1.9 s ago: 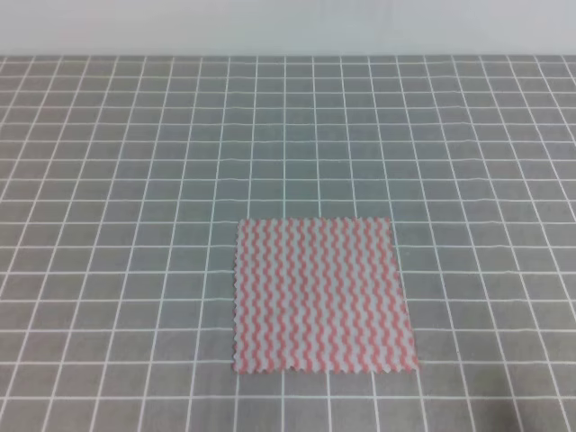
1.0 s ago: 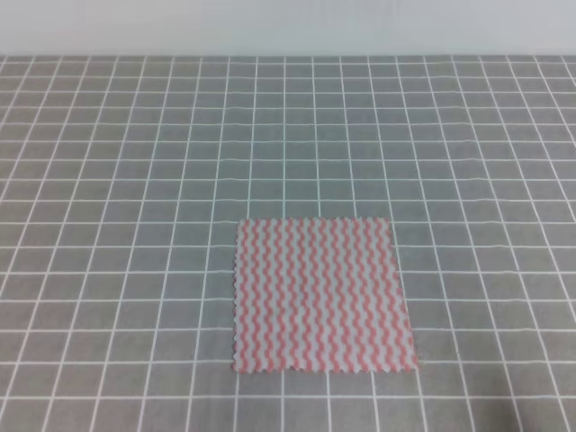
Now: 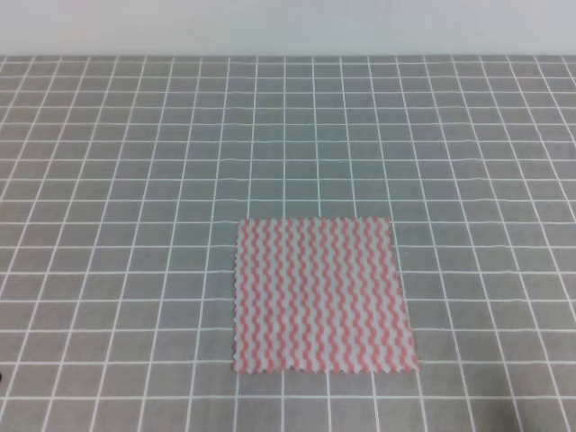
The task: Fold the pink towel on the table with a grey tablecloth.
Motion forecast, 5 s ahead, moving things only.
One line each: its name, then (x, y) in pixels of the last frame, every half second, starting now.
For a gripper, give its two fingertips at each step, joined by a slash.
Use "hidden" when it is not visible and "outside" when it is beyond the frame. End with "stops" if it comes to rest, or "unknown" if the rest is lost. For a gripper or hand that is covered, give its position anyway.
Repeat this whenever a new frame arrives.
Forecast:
left gripper: outside outside outside outside (87, 320)/(84, 308) (106, 316)/(102, 304) (129, 310)/(125, 298) (138, 309)/(135, 297) (139, 310)/(135, 298) stops
right gripper: outside outside outside outside (537, 357)/(541, 339) (490, 360)/(492, 339) (431, 362)/(431, 338) (401, 365)/(404, 336) (397, 366)/(401, 333) (395, 360)/(397, 326) (389, 352)/(391, 317)

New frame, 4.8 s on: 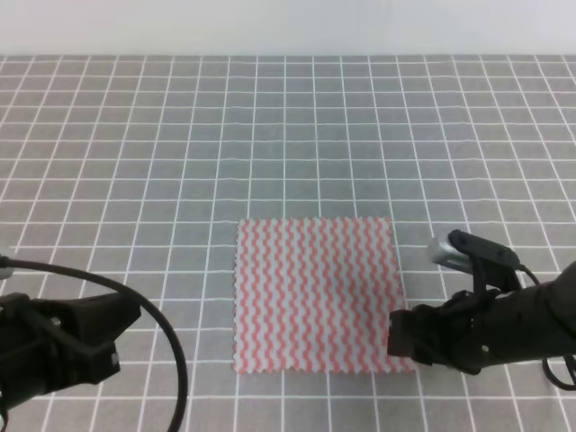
pink and white zigzag towel: (321, 296) (321, 296) (321, 296) (321, 296) (320, 295) (315, 292) (309, 285) stops
left gripper: (140, 311)/(136, 300) (142, 314)/(138, 302) (145, 317)/(141, 305) (148, 320)/(144, 307) (149, 321)/(146, 309) (155, 325)/(153, 312) (185, 333)/(185, 320) (199, 326)/(199, 313) (229, 331)/(221, 317) (261, 340)/(241, 319) (261, 349)/(238, 319)
right gripper: (389, 351)/(392, 316) (391, 354)/(390, 319) (392, 357)/(389, 323) (396, 359)/(390, 325) (392, 352)/(384, 319) (373, 323)/(369, 292) (362, 286)/(359, 257) (364, 275)/(361, 247) (364, 269)/(361, 241) (362, 261)/(359, 232) (358, 249)/(354, 220)

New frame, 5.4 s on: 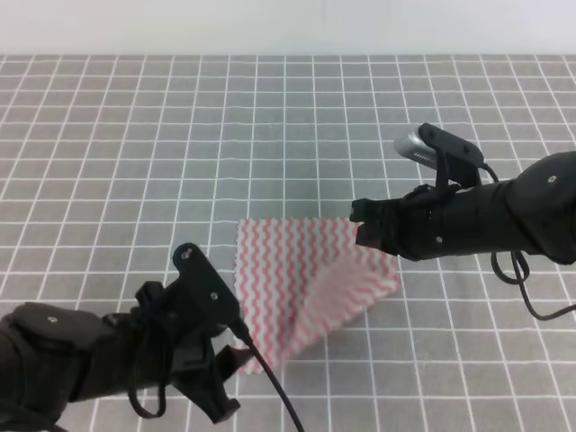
left gripper: (252, 355)/(236, 324) (247, 334)/(229, 309) (227, 301)/(212, 280) (227, 311)/(218, 274) (234, 330)/(230, 276) stops
right gripper: (357, 240)/(352, 212) (355, 255)/(351, 228) (348, 259)/(350, 229) (327, 267)/(324, 239) (309, 283)/(299, 256) (311, 297)/(298, 269) (317, 295)/(300, 268) (323, 287)/(300, 265) (314, 277)/(295, 255) (304, 279)/(290, 256) (306, 292)/(289, 269)

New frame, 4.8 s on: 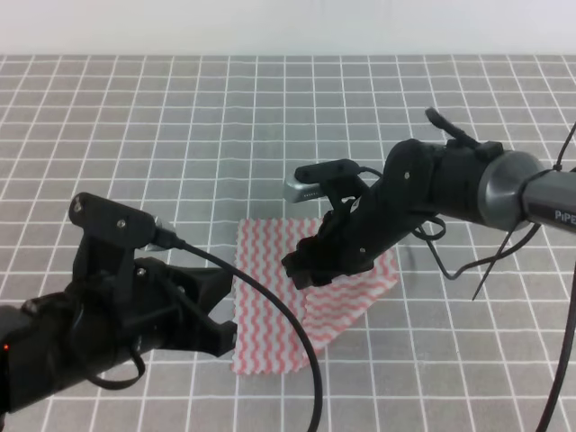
pink and white zigzag towel: (308, 285) (309, 287) (308, 285) (308, 281) (308, 276) stops
left gripper: (235, 330)/(230, 276) (235, 330)/(230, 276) (235, 330)/(230, 276) (246, 304)/(233, 280) (277, 333)/(244, 297) (269, 347)/(243, 311) (262, 355)/(240, 320) (260, 355)/(240, 321) (261, 348)/(244, 319) (257, 349)/(246, 329) (255, 340)/(248, 328)
right gripper: (299, 286)/(284, 264) (317, 300)/(296, 277) (328, 292)/(300, 277) (330, 268)/(300, 251) (328, 252)/(300, 230) (324, 247)/(296, 225) (323, 247)/(296, 225) (323, 246)/(295, 224) (323, 245)/(296, 223) (324, 244)/(296, 221) (329, 242)/(302, 218)

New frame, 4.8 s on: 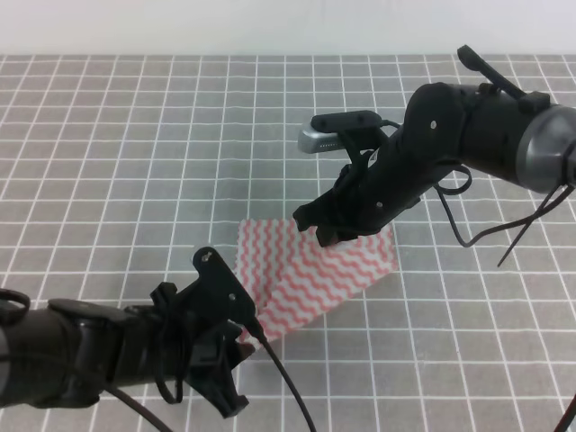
pink and white zigzag towel: (308, 274) (310, 269) (313, 265) (316, 260) (318, 258) (319, 257) (319, 257) (319, 257) (319, 256) (319, 252) (319, 252)
left gripper: (254, 348)/(247, 337) (256, 323)/(250, 312) (259, 298)/(253, 288) (265, 262)/(263, 252) (269, 251)/(268, 242) (271, 252)/(270, 243) (273, 257)/(272, 247) (268, 255)/(267, 245) (267, 241)/(265, 232) (261, 229)/(260, 219) (260, 229)/(257, 215)
right gripper: (324, 244)/(297, 220) (337, 238)/(312, 212) (351, 233)/(327, 204) (364, 228)/(342, 196) (378, 226)/(355, 190) (381, 225)/(359, 188) (381, 229)/(358, 193) stops

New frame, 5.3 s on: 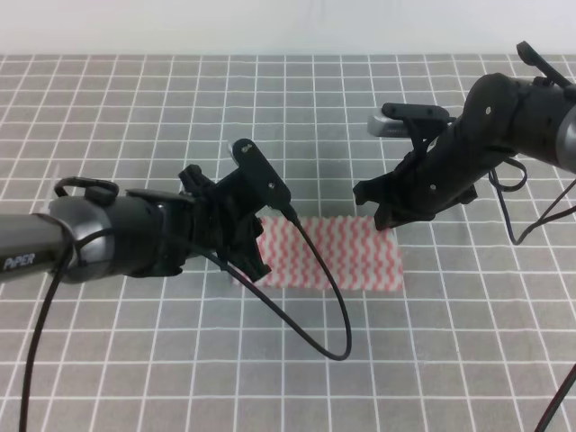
left gripper: (263, 230)/(257, 214) (267, 221)/(252, 195) (288, 228)/(266, 187) (303, 247)/(285, 212) (301, 234)/(285, 197) (290, 233)/(279, 198) (278, 242)/(267, 219) (270, 250)/(261, 233) (270, 252)/(261, 233) (264, 247)/(259, 228) (258, 242)/(256, 223)
right gripper: (380, 228)/(357, 194) (380, 227)/(357, 194) (379, 224)/(358, 192) (382, 218)/(363, 190) (395, 231)/(373, 202) (398, 253)/(372, 217) (388, 262)/(364, 222) (382, 274)/(359, 233) (384, 275)/(361, 234) (387, 237)/(363, 196) (389, 204)/(364, 164)

